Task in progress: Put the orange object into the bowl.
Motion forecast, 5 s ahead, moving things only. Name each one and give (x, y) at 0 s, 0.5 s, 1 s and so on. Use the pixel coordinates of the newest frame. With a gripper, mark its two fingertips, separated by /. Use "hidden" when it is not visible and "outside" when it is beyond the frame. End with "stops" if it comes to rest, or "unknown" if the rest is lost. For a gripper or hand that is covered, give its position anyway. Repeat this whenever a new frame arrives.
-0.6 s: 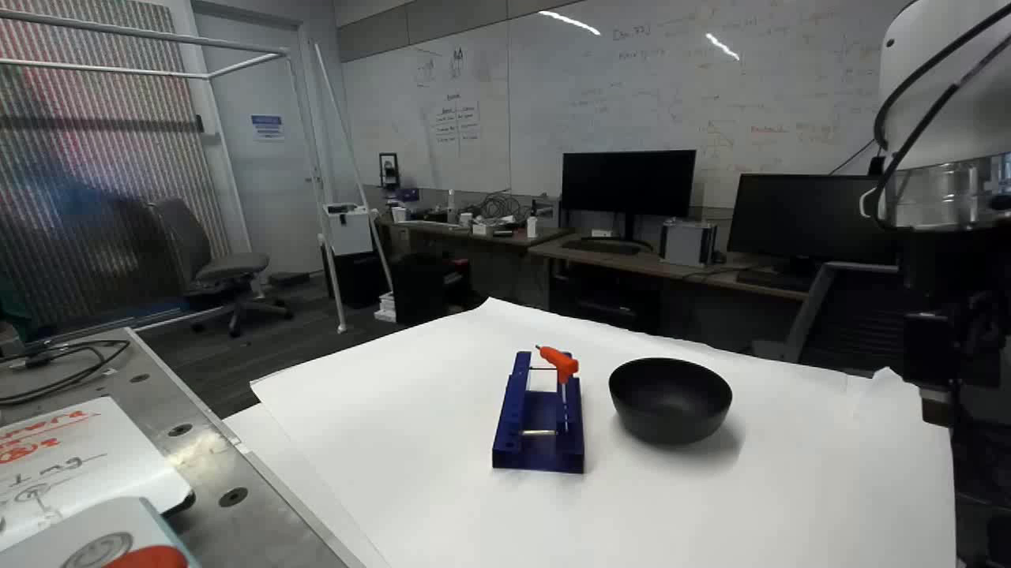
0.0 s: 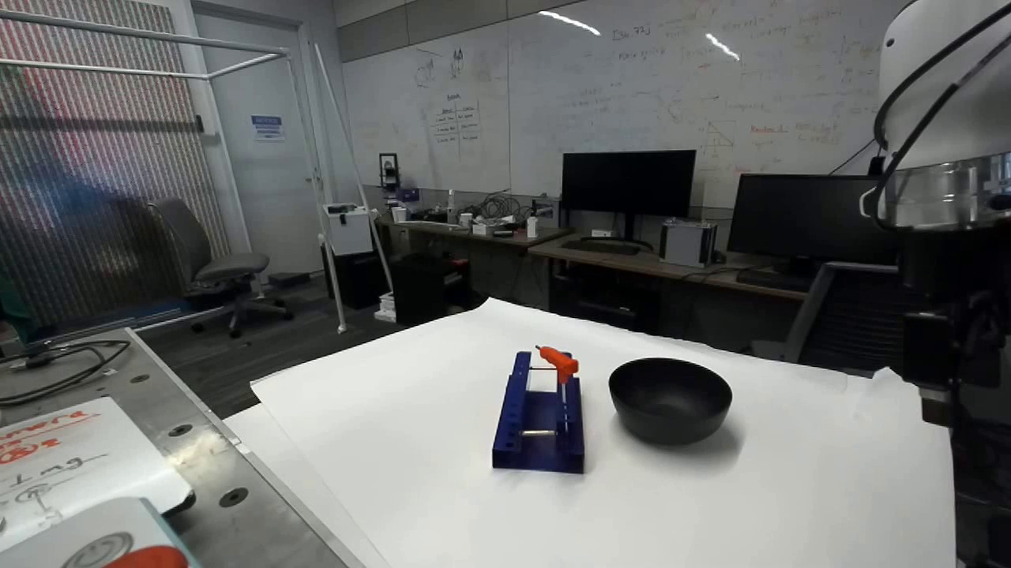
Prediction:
orange T-handle hex key: (559, 376) (559, 376) (559, 376) (559, 376) (559, 376) (559, 376) (559, 376) (565, 376) (582, 353) (617, 338) (666, 355)
gripper: (979, 386)/(942, 423) (976, 387)/(939, 424) (841, 386)/(798, 414) (703, 391)/(655, 420) (614, 366)/(557, 389) (605, 332)/(548, 350) (601, 347)/(548, 367) (587, 371)/(564, 381) (584, 363)/(573, 368) (643, 288)/(631, 293) (711, 319)/(698, 326)

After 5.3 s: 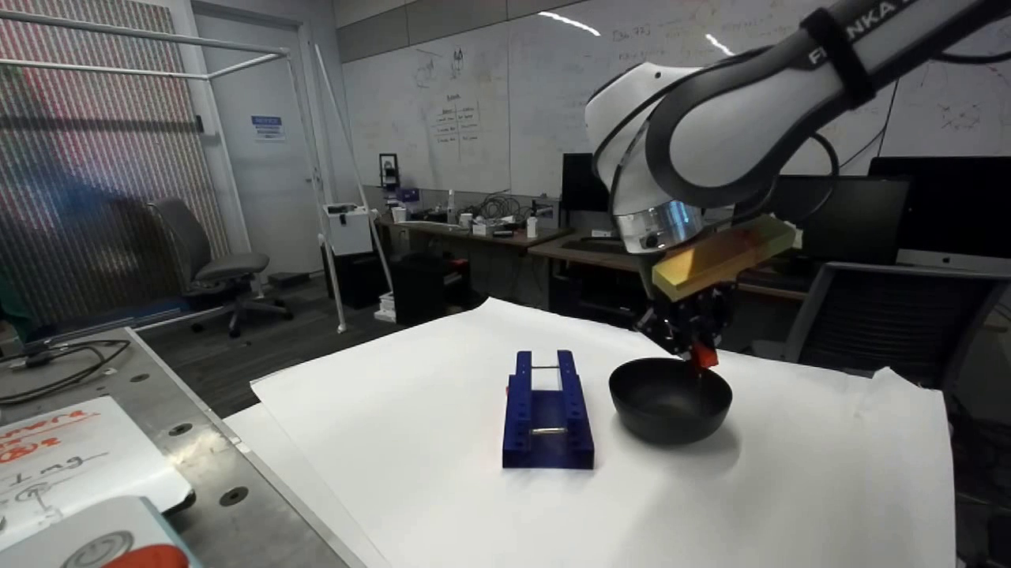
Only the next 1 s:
orange T-handle hex key: (698, 366) (699, 404) (700, 443)
gripper: (710, 363)/(696, 370) (713, 406)/(681, 423) (715, 408)/(659, 436)

